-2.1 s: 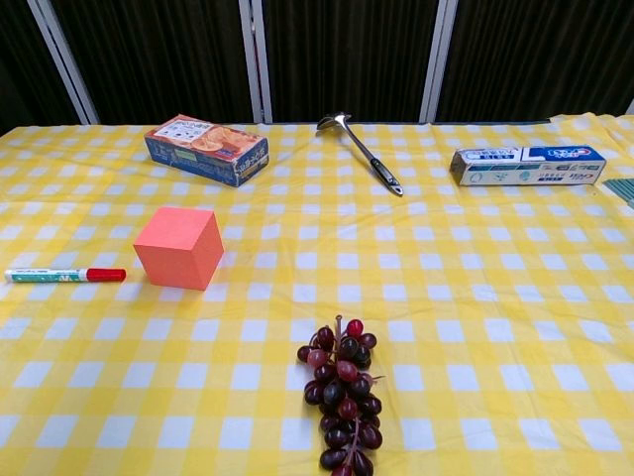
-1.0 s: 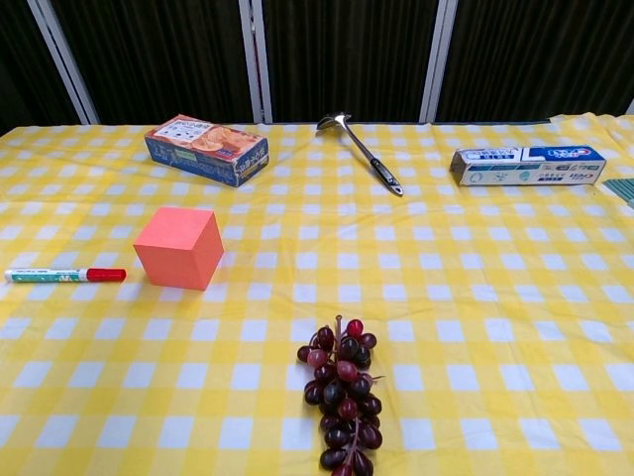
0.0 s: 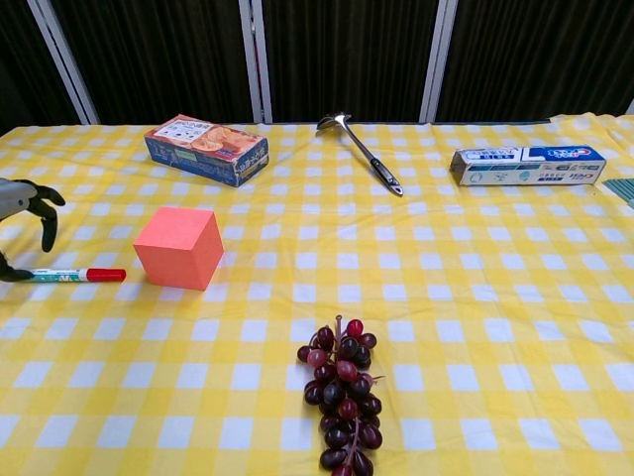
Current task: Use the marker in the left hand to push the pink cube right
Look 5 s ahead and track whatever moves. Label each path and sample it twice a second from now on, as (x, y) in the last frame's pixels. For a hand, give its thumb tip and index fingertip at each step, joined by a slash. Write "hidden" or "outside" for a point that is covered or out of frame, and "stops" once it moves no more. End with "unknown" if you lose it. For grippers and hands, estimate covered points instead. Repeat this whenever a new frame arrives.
marker with red cap: (65, 275) (65, 275) (63, 278) (64, 256) (69, 243) (103, 247) (128, 251) (164, 254) (191, 258) (208, 263) (187, 263)
pink cube: (179, 248) (179, 248) (179, 248) (179, 248) (179, 248) (183, 249) (204, 251) (242, 255) (273, 259) (297, 262) (287, 267)
left robot hand: (31, 275)/(47, 250) (46, 284)/(54, 263) (48, 287)/(52, 269) (48, 265)/(51, 248) (54, 252)/(55, 236) (85, 256)/(88, 239) (110, 259)/(113, 242) (145, 261)/(147, 245) (172, 266)/(175, 250) (190, 273)/(193, 256) (169, 272)/(173, 254)

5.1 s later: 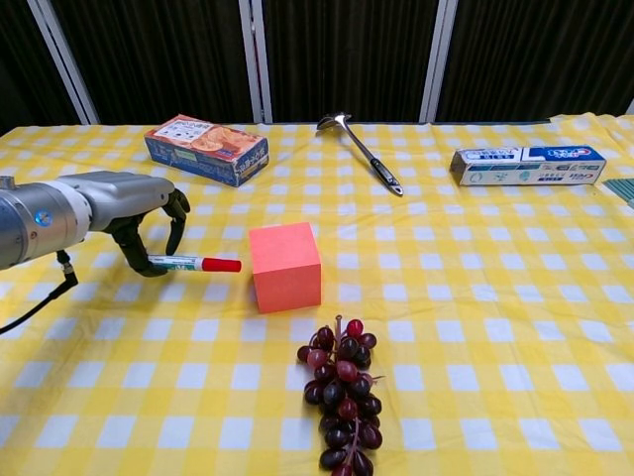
marker with red cap: (184, 263) (182, 267) (213, 262) (247, 261) (266, 259) (250, 262) (261, 265) (308, 268) (352, 271) (358, 273) (313, 261)
pink cube: (285, 268) (285, 268) (304, 268) (335, 270) (358, 273) (359, 275) (367, 275) (401, 278) (447, 281) (451, 281) (428, 290)
left robot hand: (165, 272)/(169, 254) (165, 275)/(168, 258) (194, 271)/(197, 254) (227, 270)/(229, 254) (247, 267)/(249, 251) (231, 269)/(235, 252) (242, 272)/(247, 255) (286, 275)/(292, 258) (329, 279)/(335, 261) (334, 282)/(341, 265) (291, 269)/(297, 253)

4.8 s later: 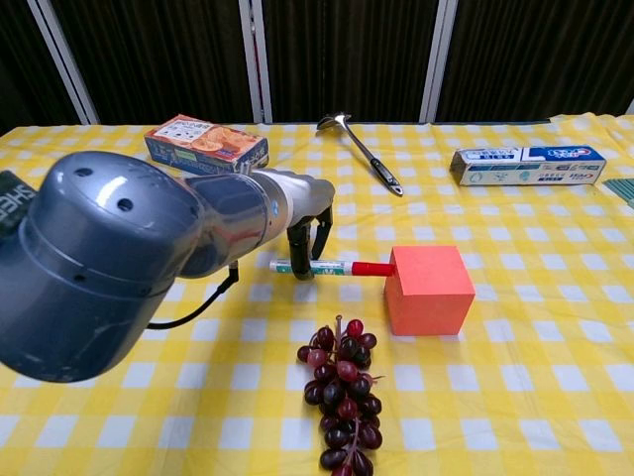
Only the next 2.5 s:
marker with red cap: (332, 268) (276, 248) (175, 265) (152, 272) stops
left robot hand: (309, 276)/(315, 259) (255, 257)/(260, 240) (156, 274)/(161, 257) (105, 269)/(130, 222) (83, 267)/(128, 179) outside

